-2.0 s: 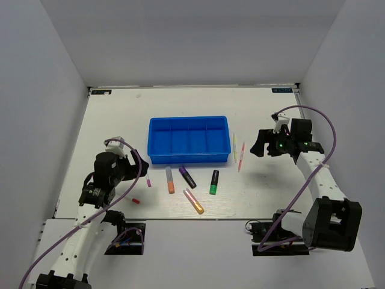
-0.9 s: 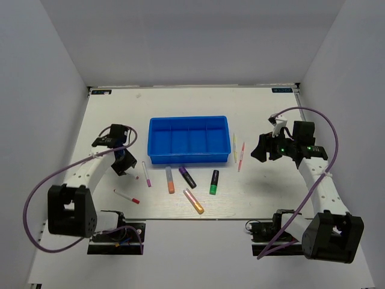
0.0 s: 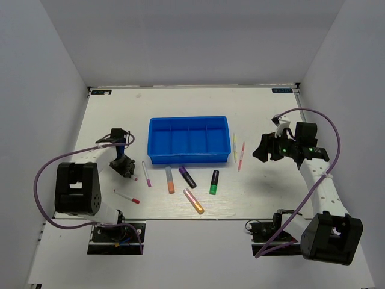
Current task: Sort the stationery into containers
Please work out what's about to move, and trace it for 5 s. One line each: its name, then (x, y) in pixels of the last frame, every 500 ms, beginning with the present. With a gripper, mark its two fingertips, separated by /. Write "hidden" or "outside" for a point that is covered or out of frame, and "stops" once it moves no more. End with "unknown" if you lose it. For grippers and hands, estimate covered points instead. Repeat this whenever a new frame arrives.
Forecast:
white marker with pink cap: (125, 173) (124, 172) (129, 161) (149, 133) (158, 134) (156, 141) stops
robot's left gripper: (129, 177)/(131, 175) (129, 176)/(130, 174) (126, 171)/(127, 169) (150, 130)/(152, 130) (159, 135)/(163, 134) (160, 136)/(160, 136) (138, 180)/(146, 178) (143, 177)/(150, 175) (141, 180)/(147, 179) stops

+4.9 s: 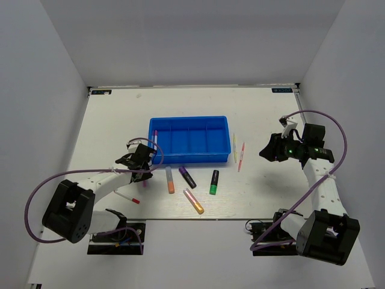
white marker with purple cap: (144, 174) (144, 174) (145, 174) (138, 187) (137, 182) (148, 159) (161, 141) (164, 141) stops
robot's left gripper: (141, 178)/(146, 177) (141, 178)/(145, 177) (143, 178)/(145, 177) (138, 189)/(139, 189) (135, 187)/(137, 186) (146, 158)/(148, 157) (163, 137)/(165, 137) (159, 137)/(163, 137) (121, 185)/(129, 178) (124, 202)/(131, 195) (127, 197)/(128, 195)

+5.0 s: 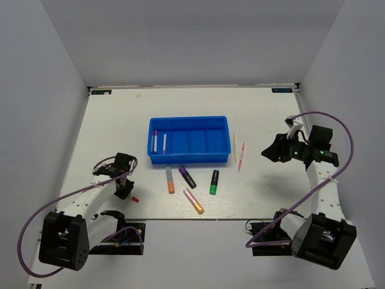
white marker with red cap: (127, 194) (134, 177) (147, 149) (162, 123) (163, 132) (160, 140) hidden (158, 143) stops
robot's left gripper: (127, 197)/(128, 195) (129, 193)/(130, 191) (138, 169)/(140, 167) (164, 121)/(166, 120) (163, 132)/(165, 132) (157, 138)/(165, 139) (158, 151)/(170, 152) (141, 179)/(157, 180) (139, 182)/(155, 183) stops
robot's right gripper: (262, 152)/(268, 151) (263, 152)/(269, 151) (260, 153)/(271, 150) (260, 154)/(270, 151) (259, 155)/(270, 153) (259, 156)/(269, 154) (255, 153)/(261, 152) (242, 151)/(247, 151) (239, 152)/(244, 151) (245, 151)/(245, 151) (248, 150)/(248, 150)

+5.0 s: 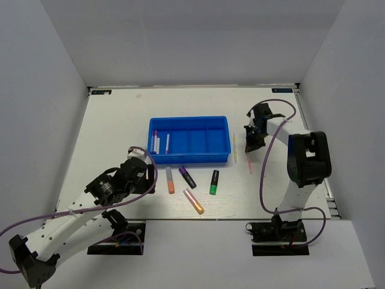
thin pink pen: (248, 158) (219, 129) (189, 126) (177, 132) (174, 140) stops
thin yellow pen: (235, 148) (235, 148) (235, 148) (235, 148) (235, 148) (235, 148) (235, 148) (235, 148) (236, 148) (244, 142) (212, 129)
robot's left gripper: (138, 183)/(154, 184) (139, 184)/(155, 185) (140, 186)/(156, 186) (139, 186)/(155, 186) (140, 186)/(156, 186) (148, 184)/(154, 184) stops
robot's right gripper: (247, 151)/(247, 151) (224, 119)/(224, 119) (183, 123)/(183, 123) (175, 124)/(175, 124) (177, 127)/(181, 126) (231, 123)/(235, 123) (237, 151)/(238, 150) (233, 146)/(236, 146) (237, 146)/(237, 146) (243, 144)/(243, 144) (224, 118)/(224, 118)

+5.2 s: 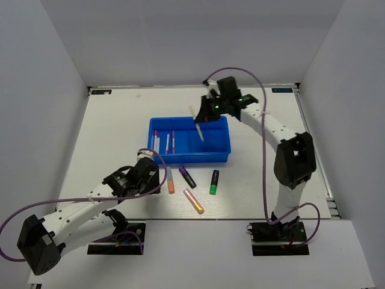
thin yellow pen: (197, 123) (180, 131) (176, 132) (177, 136) (182, 140) (183, 141) hidden hidden hidden (179, 141) (179, 141)
grey highlighter with orange cap: (170, 180) (170, 180) (170, 180) (170, 180) (170, 180) (171, 180) hidden hidden hidden (199, 137) (199, 141)
robot's left gripper: (150, 187)/(159, 187) (151, 189)/(161, 189) (153, 187)/(162, 187) (160, 184)/(170, 184) (161, 183)/(171, 183) (164, 182)/(173, 182) (171, 184)/(174, 184) (184, 174)/(189, 175) (197, 139)/(202, 139) (192, 139)/(202, 138) (190, 143)/(190, 143)
robot's right gripper: (196, 121)/(196, 121) (176, 125)/(176, 125) (174, 130)/(177, 129) (175, 133)/(179, 132) (177, 133)/(183, 130) (209, 122)/(215, 121) (225, 133)/(232, 133) (234, 146)/(234, 146) (237, 168)/(238, 167) (234, 176)/(238, 169) (215, 191)/(217, 184)

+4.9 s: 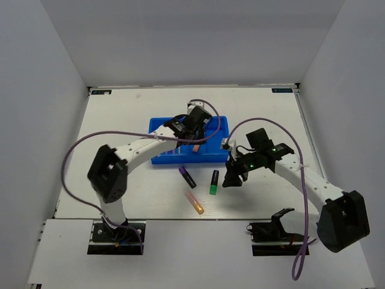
pinkish highlighter with yellow-orange cap: (194, 201) (194, 201) (193, 200) (195, 198) (199, 198) (202, 153) (198, 137) stops
robot's left gripper: (198, 140)/(201, 140) (142, 182)/(158, 182) (128, 189)/(145, 187) (126, 188)/(143, 186) (128, 187)/(145, 185) (139, 184)/(152, 183) (153, 184)/(166, 183) (167, 181)/(179, 181) (180, 180)/(192, 177) (182, 183)/(193, 178) (184, 182)/(191, 179)
robot's right gripper: (222, 185)/(224, 178) (197, 198)/(201, 190) (187, 199)/(192, 191) (186, 195)/(188, 192) (190, 198)/(191, 194) (195, 144)/(198, 141) (194, 123)/(197, 122) (193, 125)/(200, 123) (228, 117)/(228, 117) (244, 135)/(244, 135) (245, 145)/(251, 145)

